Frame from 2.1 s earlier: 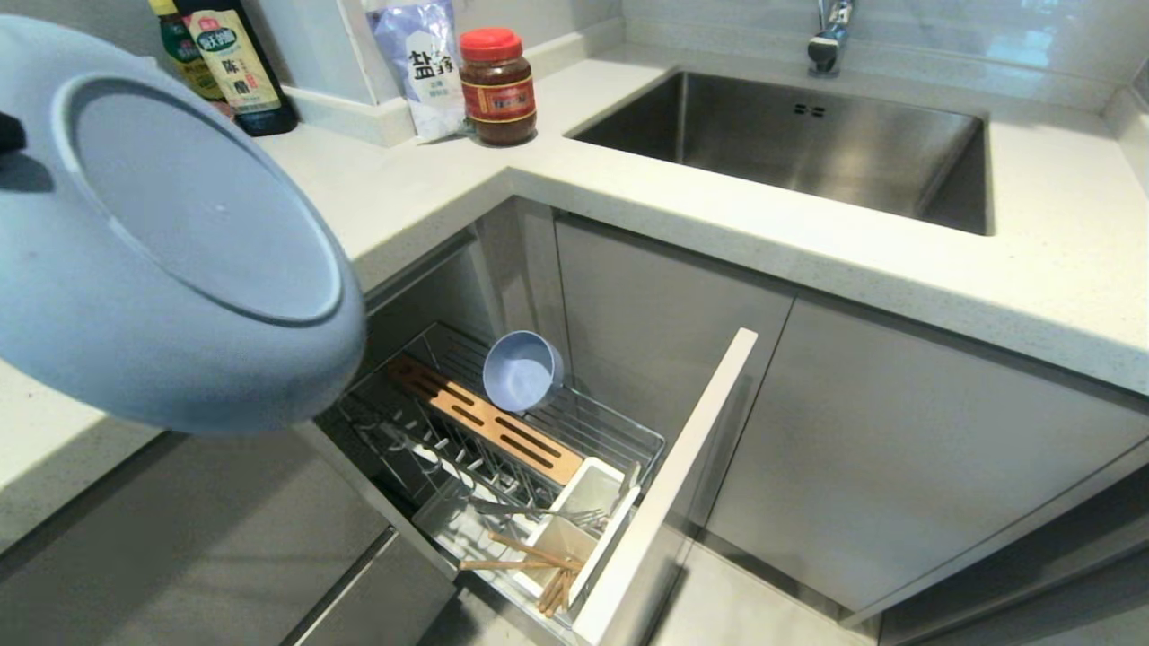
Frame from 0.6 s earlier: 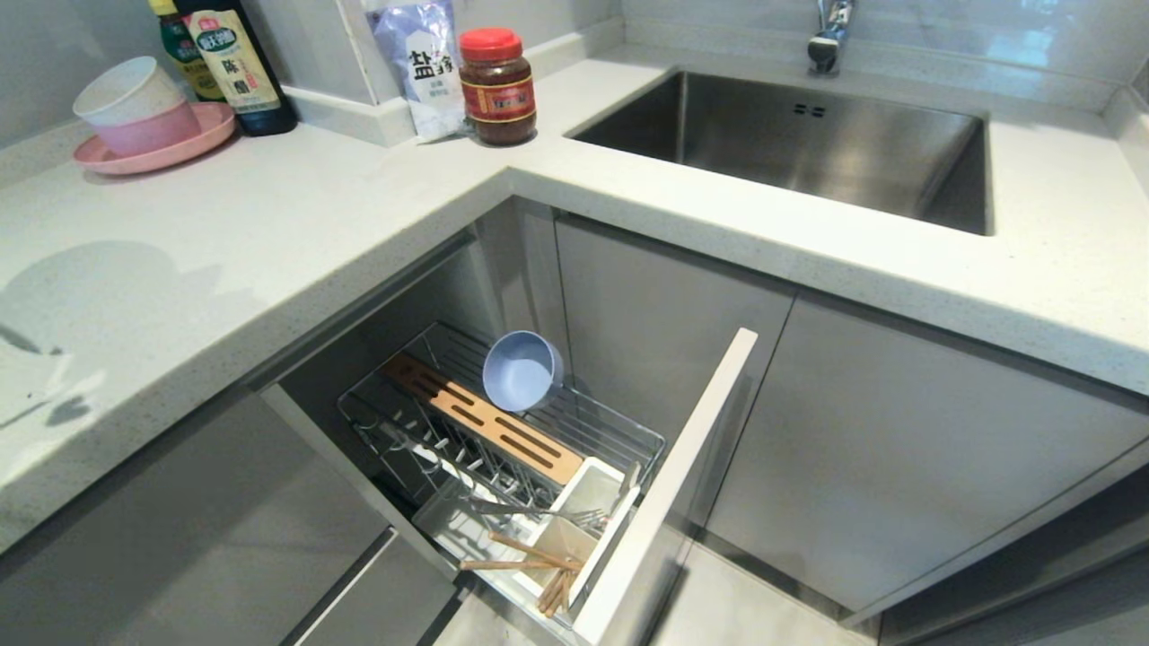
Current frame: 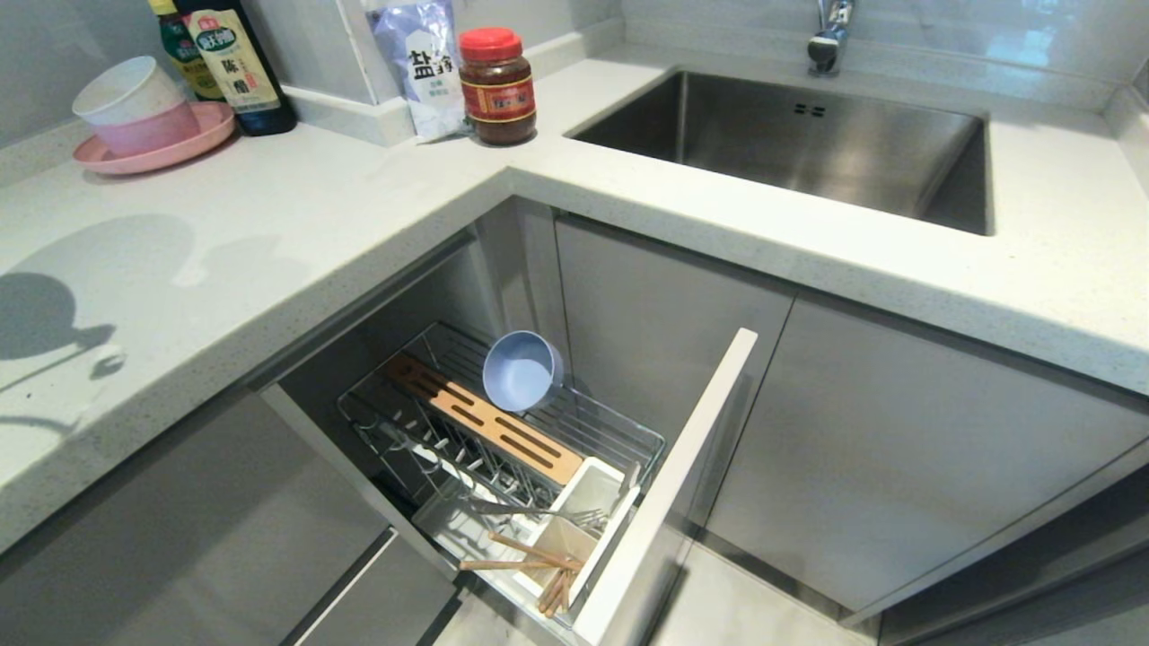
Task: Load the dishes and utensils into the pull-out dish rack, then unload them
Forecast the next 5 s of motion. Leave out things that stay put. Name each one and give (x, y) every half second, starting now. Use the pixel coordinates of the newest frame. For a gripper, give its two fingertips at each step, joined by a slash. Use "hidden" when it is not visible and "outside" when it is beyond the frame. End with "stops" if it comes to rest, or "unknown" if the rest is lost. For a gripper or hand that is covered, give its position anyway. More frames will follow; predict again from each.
blue plate: hidden hidden hidden (23, 262) (49, 267) (64, 271) stops
robot's left gripper: outside outside (28, 262)/(39, 266) (83, 282)/(92, 286) (110, 284)/(125, 291) (67, 254)/(163, 296) (7, 194)/(167, 200) (126, 159)/(177, 135) (344, 229)/(346, 228) (450, 323)/(451, 322) (484, 350)/(485, 349)

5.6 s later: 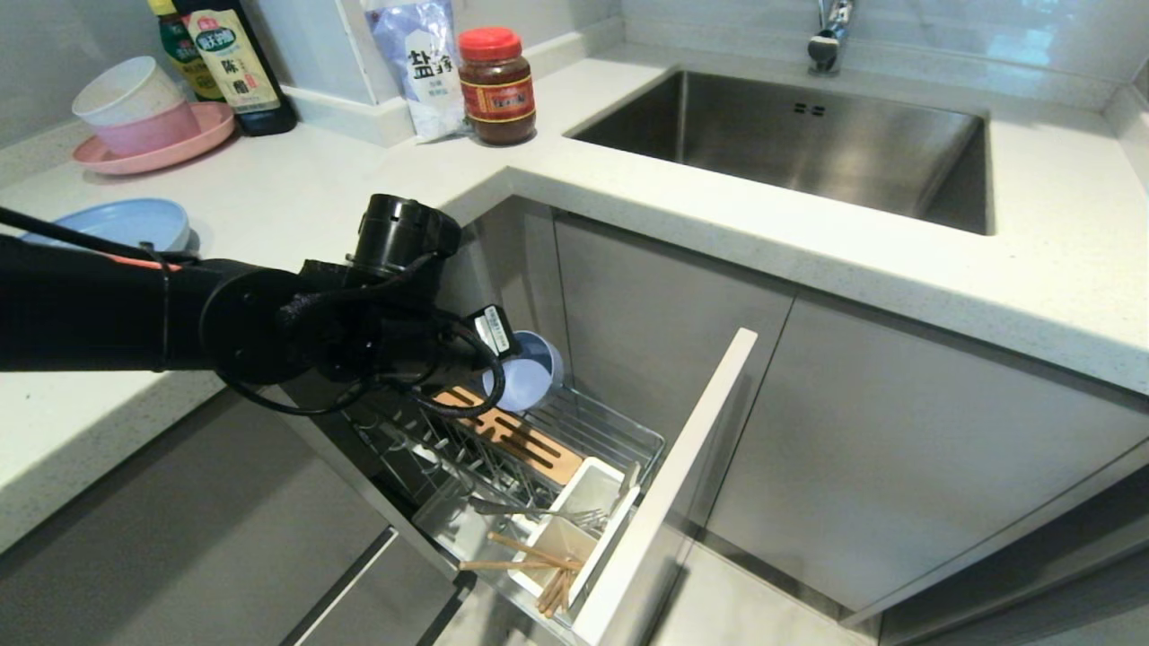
robot's left gripper: (486, 364)/(521, 348) (494, 371)/(551, 345) (505, 373)/(568, 344) (509, 376)/(572, 347) (510, 381)/(573, 352) (523, 373)/(559, 357) (541, 361)/(542, 360) (542, 355)/(543, 354) (504, 356)/(539, 346) (503, 365)/(559, 350) (493, 362)/(554, 347)

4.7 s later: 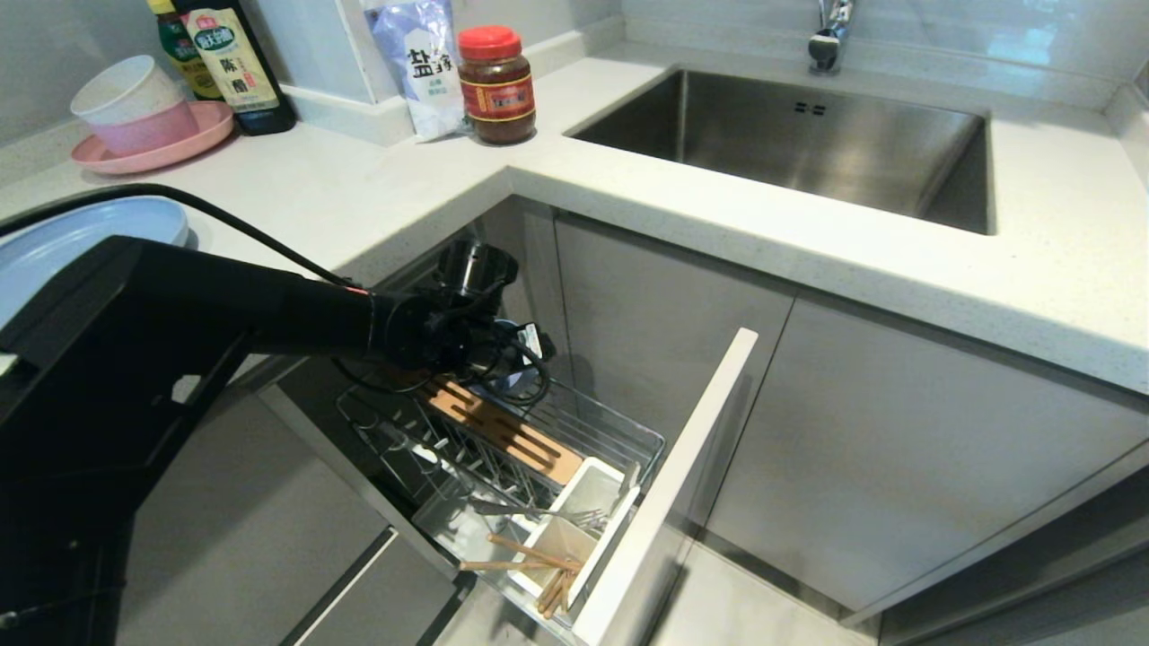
blue bowl: (506, 364) (505, 363) (505, 362) (500, 361) (495, 359) (487, 352) (443, 281) (398, 209) (212, 111) hidden hidden
robot's left gripper: (500, 365)/(558, 350) (496, 361)/(558, 346) (497, 362)/(559, 347) (522, 355)/(537, 351) (531, 353)/(532, 353) (541, 340)/(542, 340) (550, 309)/(551, 309) (458, 178)/(459, 177) (163, 25)/(165, 24) outside outside

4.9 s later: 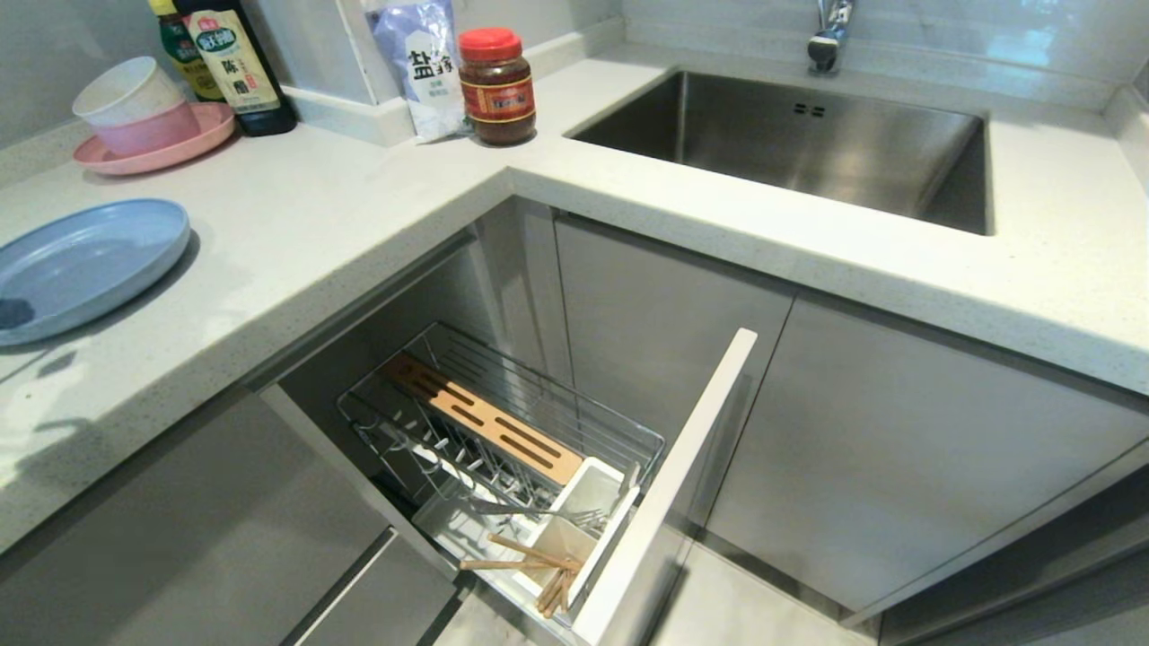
robot's left gripper: outside (41, 217)/(44, 216) (81, 231)/(84, 230) (35, 239)/(125, 228) outside/(29, 133) outside outside (391, 277)/(392, 276) (470, 399)/(471, 398) (454, 479)/(468, 469) (430, 504)/(493, 458)

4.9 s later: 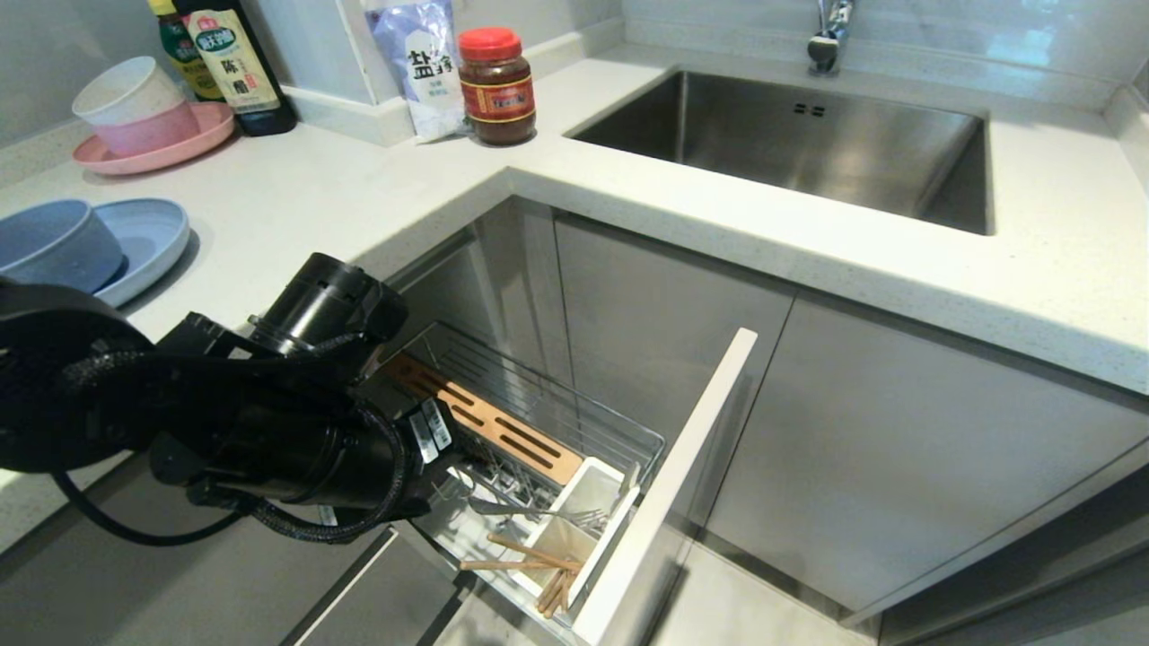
metal fork: (537, 513) (537, 513) (537, 513) (537, 513) (537, 513) (537, 513) (540, 506) (546, 495) (539, 472) (525, 442) (460, 355)
robot's left gripper: (430, 502)/(489, 460) (444, 516)/(519, 460) (476, 506)/(551, 448) (483, 507)/(559, 448) (488, 513)/(565, 455) (496, 510)/(561, 461) (528, 486)/(531, 484) (529, 485)/(531, 483) (519, 457)/(522, 455) (493, 427)/(496, 425) (411, 341)/(414, 338)

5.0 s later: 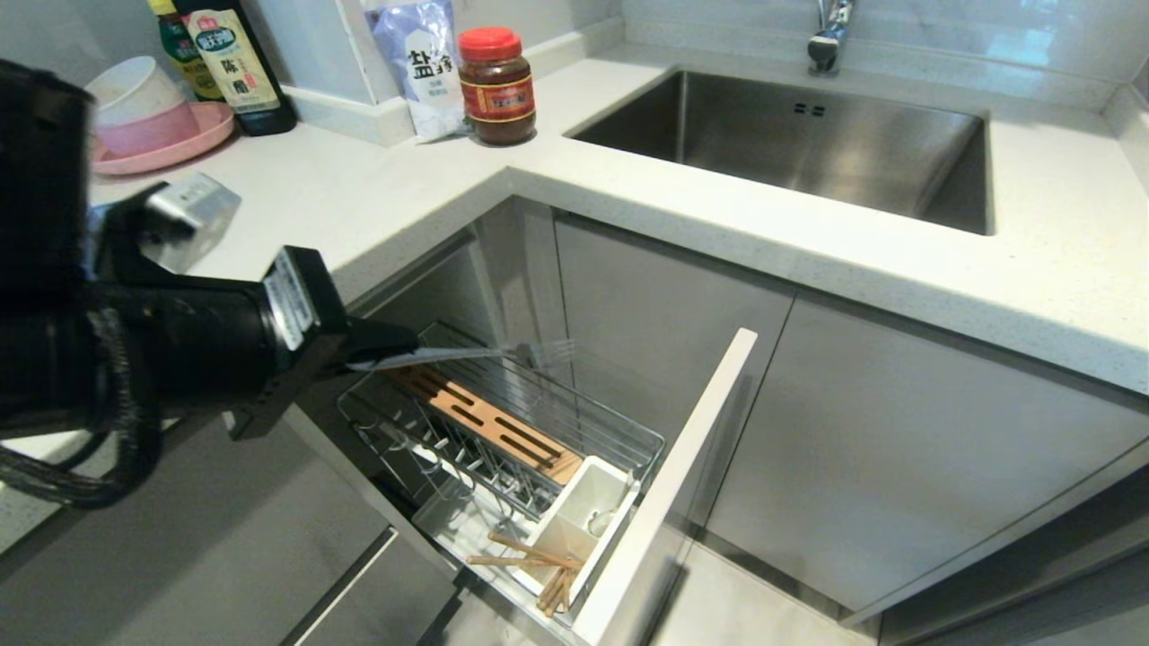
metal fork: (460, 355) (211, 176) hidden hidden hidden hidden hidden hidden hidden hidden hidden
robot's left gripper: (411, 341)/(414, 338) (121, 159)/(123, 155) outside outside outside outside outside outside outside outside outside

